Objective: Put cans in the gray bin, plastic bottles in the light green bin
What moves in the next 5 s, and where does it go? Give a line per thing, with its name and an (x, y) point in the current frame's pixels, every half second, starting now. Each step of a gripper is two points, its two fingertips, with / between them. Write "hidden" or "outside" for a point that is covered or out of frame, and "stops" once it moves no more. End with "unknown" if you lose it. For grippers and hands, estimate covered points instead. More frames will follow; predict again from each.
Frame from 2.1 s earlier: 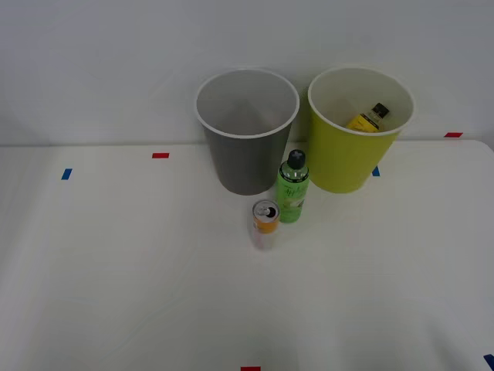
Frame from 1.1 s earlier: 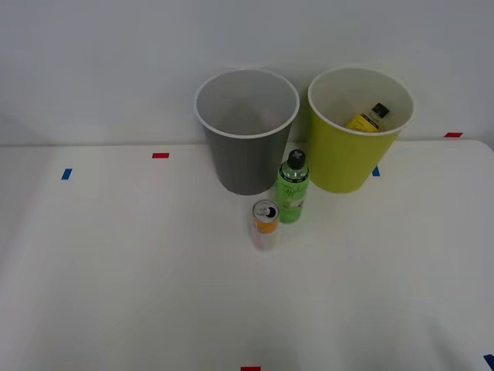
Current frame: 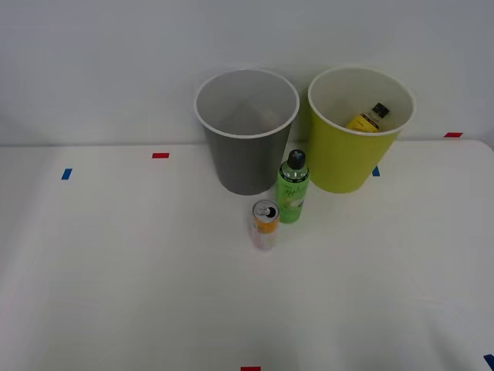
robot's right gripper: outside/(488, 364) outside/(488, 364) outside/(488, 364) outside/(488, 364) outside/(479, 350) (419, 358)/(481, 343) (382, 319)/(437, 304) (348, 278)/(397, 264) (319, 234)/(366, 222) (297, 210)/(341, 197) (281, 195)/(324, 181)

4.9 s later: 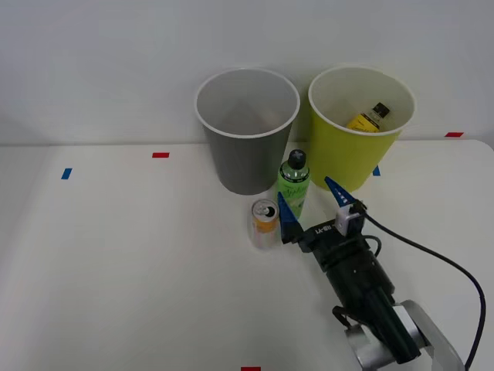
green plastic bottle: (293, 189) (293, 189) (293, 189) (293, 189) (293, 189) (293, 189) (293, 189) (293, 189) (299, 190) (311, 192) (338, 171)
orange and white can: (264, 223) (257, 223) (255, 222) (253, 222) (249, 222) stops
robot's right gripper: (282, 196)/(325, 182) (273, 193)/(316, 179) (271, 187)/(315, 173) (270, 187)/(313, 173) (264, 185)/(307, 172) (264, 184)/(307, 170) (266, 183)/(310, 170) (272, 182)/(308, 171) (290, 178)/(297, 176) (303, 180)/(310, 178) (331, 160)/(339, 158)

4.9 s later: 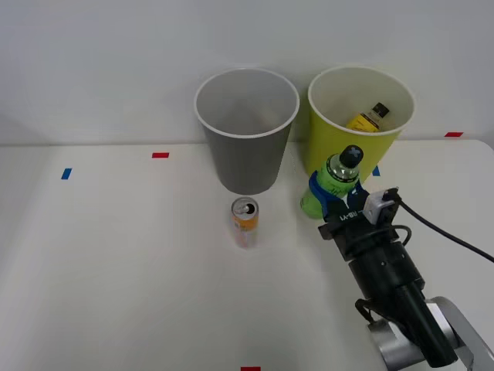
green plastic bottle: (331, 182) (356, 141) (370, 89) (383, 35) (387, 32) (389, 35) (391, 32) hidden hidden hidden hidden
yellow-label plastic bottle: (357, 133) (357, 133) (357, 133) (357, 133) (357, 133) (357, 133) (357, 133) (370, 134) (361, 129) stops
robot's right gripper: (324, 170)/(331, 168) (348, 124)/(356, 123) (368, 42)/(376, 43) (386, 2)/(395, 4) (385, 14)/(394, 15) (385, 20)/(394, 20) (376, 17)/(409, 20) (367, 14)/(422, 21) (368, 12)/(422, 20) (367, 12)/(422, 21) (382, 16)/(437, 27)

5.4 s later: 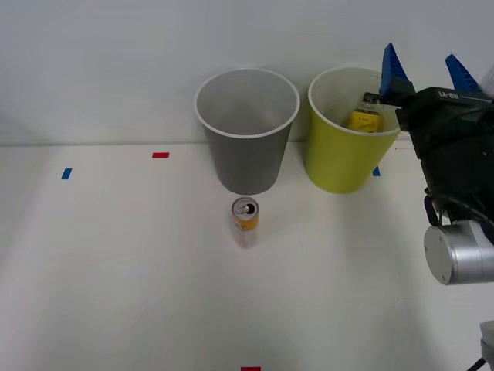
robot's right gripper: (394, 53)/(449, 63) (410, 154)/(465, 155) (423, 249)/outside (439, 315)/outside (447, 347)/outside (447, 369)/outside outside outside outside outside outside

